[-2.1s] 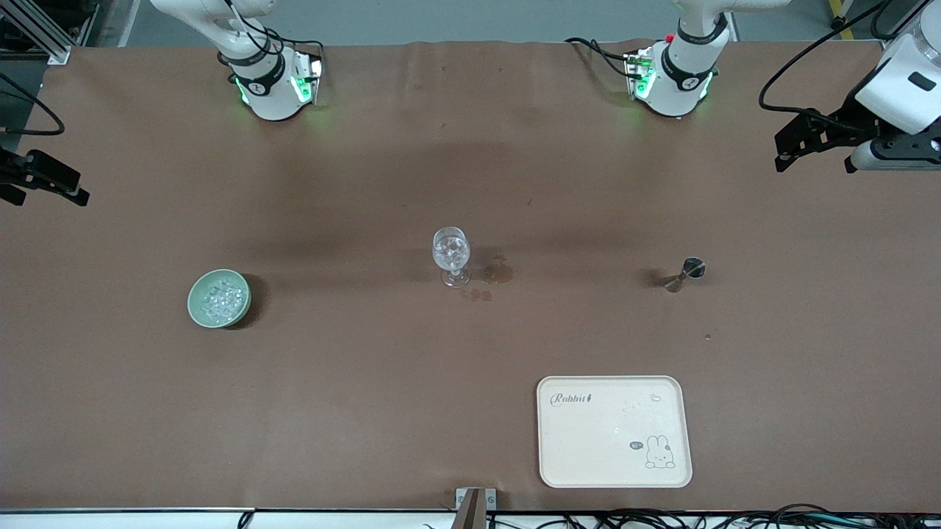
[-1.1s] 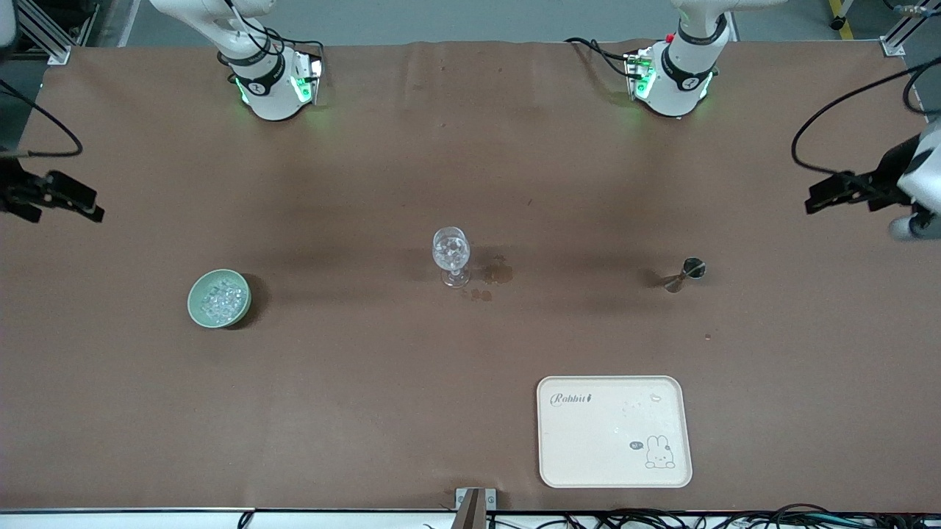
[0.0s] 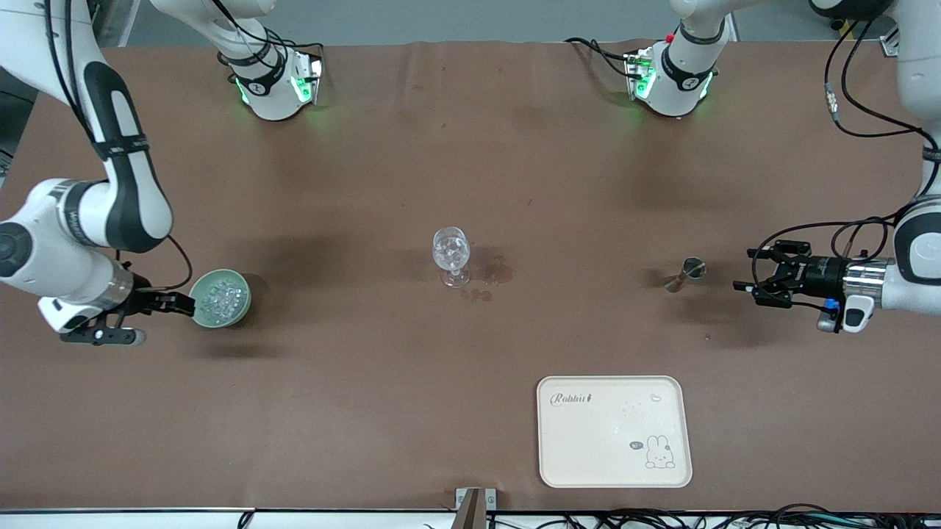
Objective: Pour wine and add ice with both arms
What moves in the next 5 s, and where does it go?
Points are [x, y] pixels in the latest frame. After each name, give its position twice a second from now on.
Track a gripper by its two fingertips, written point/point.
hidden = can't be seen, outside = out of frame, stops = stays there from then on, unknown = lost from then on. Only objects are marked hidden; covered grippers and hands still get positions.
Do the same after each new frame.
metal jigger: [687, 273] [687, 273] [687, 273] [687, 273] [687, 273] [686, 273] [683, 273] [666, 273] [626, 275] [570, 277] [505, 259]
robot's left gripper: [735, 284]/[747, 254] [707, 297]/[712, 265] [695, 293]/[701, 264] [685, 289]/[691, 263] [679, 284]/[685, 262] [677, 282]/[682, 264] [675, 280]/[678, 268] [662, 278]/[664, 270] [619, 281]/[622, 273] [560, 287]/[563, 278] [501, 270]/[504, 261]
robot's right gripper: [148, 310]/[188, 312] [183, 305]/[216, 305] [199, 302]/[227, 303] [208, 299]/[231, 300] [209, 303]/[218, 303] [163, 295]/[174, 295] [84, 252]/[98, 253] [35, 224]/[50, 223] [31, 203]/[47, 203] [37, 201]/[52, 201] [53, 201]/[68, 200]

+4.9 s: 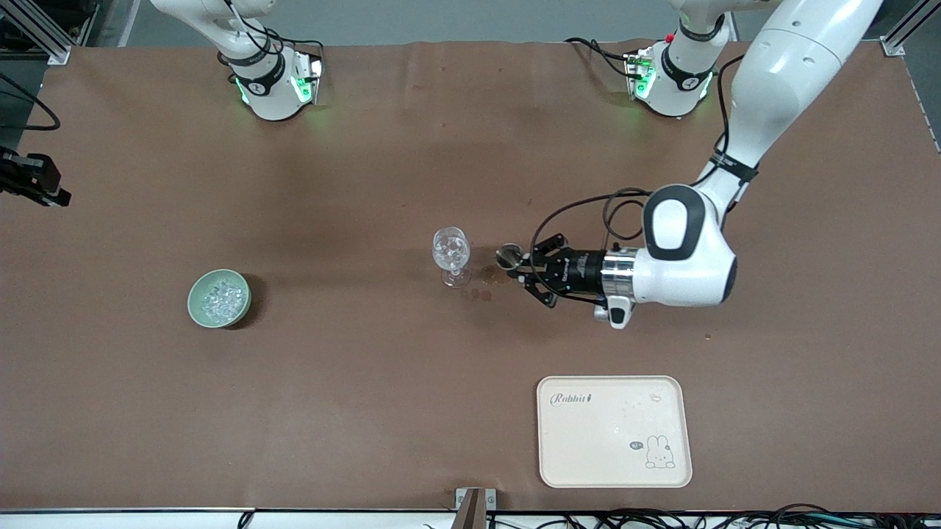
metal jigger: [509, 262] [492, 252] [475, 242] [469, 238] [466, 239] [465, 241] [463, 241] [462, 240] [462, 240] [465, 242] [493, 252]
robot's left gripper: [510, 274]/[512, 264] [477, 262]/[479, 252] [476, 252]/[477, 243] [477, 250]/[479, 240] [472, 251]/[473, 241] [476, 256]/[477, 246] [476, 254]/[477, 245] [475, 252]/[475, 243] [476, 254]/[476, 245] [476, 252]/[477, 242] [490, 253]/[492, 243]
robot's right gripper: [52, 200]/[66, 200] [55, 200]/[70, 200] [59, 200]/[73, 200] [59, 200]/[73, 200] [60, 200]/[74, 200] [60, 200]/[74, 200] [59, 200]/[73, 200] [60, 200]/[74, 199] [60, 200]/[74, 199] [67, 201]/[81, 201] [105, 207]/[119, 207]

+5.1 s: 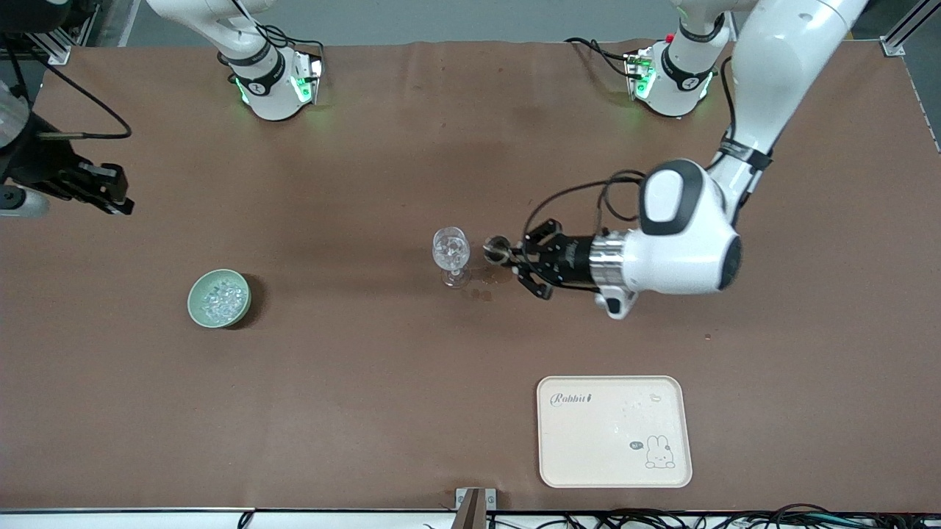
metal jigger: [498, 254] [580, 335] [641, 385] [653, 405] stops
robot's left gripper: [503, 263]/[504, 252] [565, 340]/[564, 328] [633, 393]/[629, 382] [647, 416]/[642, 406] [643, 420]/[639, 410] [644, 420]/[638, 410] [662, 432]/[642, 395] [696, 404]/[695, 363] [709, 359]/[728, 324] [743, 320]/[783, 298] [762, 257]/[823, 250]
robot's right gripper: [115, 208]/[129, 209] [234, 223]/[247, 224] [385, 227]/[398, 228] [434, 240]/[445, 241] [446, 238]/[458, 238] [443, 239]/[458, 239] [428, 238]/[470, 239] [402, 252]/[449, 257] [262, 269]/[316, 275] [158, 243]/[211, 250] [94, 211]/[148, 215]

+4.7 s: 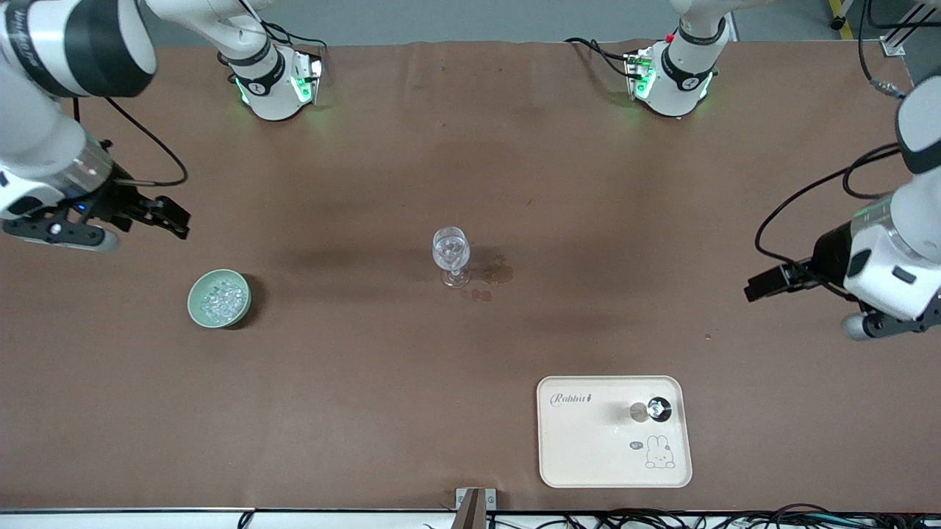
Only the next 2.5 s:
robot's left gripper: [749, 295]/[801, 284] [771, 213]/[833, 207] [770, 165]/[831, 164] [772, 155]/[835, 154] stops
robot's right gripper: [131, 227]/[184, 234] [66, 197]/[122, 202] outside/[49, 175] outside/[39, 188] outside/[52, 189] [6, 183]/[65, 188]

